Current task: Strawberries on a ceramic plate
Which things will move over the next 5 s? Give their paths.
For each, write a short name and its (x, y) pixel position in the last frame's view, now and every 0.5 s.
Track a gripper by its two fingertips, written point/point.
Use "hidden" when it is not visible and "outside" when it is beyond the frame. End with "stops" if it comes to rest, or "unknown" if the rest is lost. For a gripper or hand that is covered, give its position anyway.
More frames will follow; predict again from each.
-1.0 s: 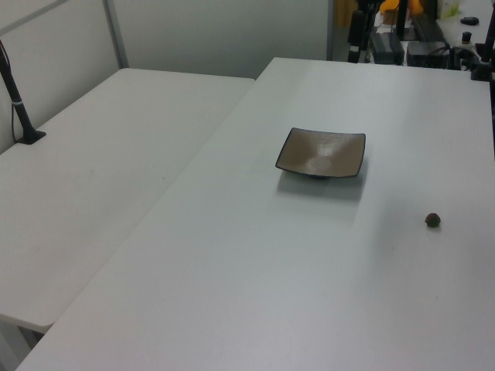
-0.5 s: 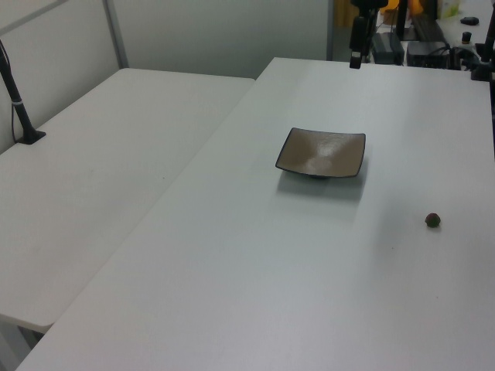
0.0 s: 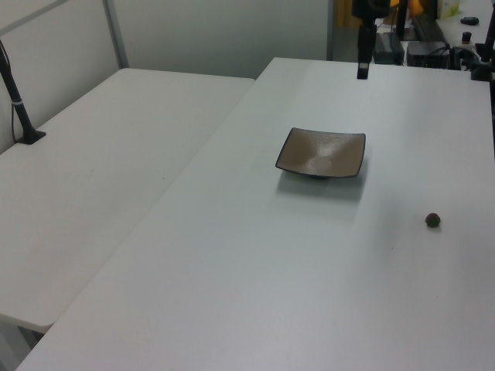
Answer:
small red strawberry: (433, 220) (433, 220) (433, 220) (433, 220) (433, 220) (433, 220) (422, 197) (407, 150) (386, 108) (358, 101) (332, 118)
gripper: (364, 66)/(363, 79) (384, 93)/(398, 105) (407, 140)/(429, 152) (422, 179)/(448, 195) (424, 201)/(451, 219) (430, 217)/(444, 226) (426, 207)/(435, 214) (410, 150)/(418, 156) (395, 107)/(399, 112) (360, 100)/(362, 105) (336, 121)/(336, 127)

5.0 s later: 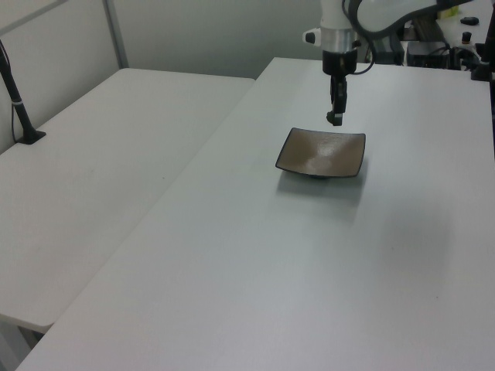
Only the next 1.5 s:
small red strawberry: (333, 117) (320, 138) (315, 155) (313, 160)
gripper: (337, 120)/(338, 125) (322, 141)/(323, 147) (318, 155)/(319, 162) (317, 138)/(316, 155)

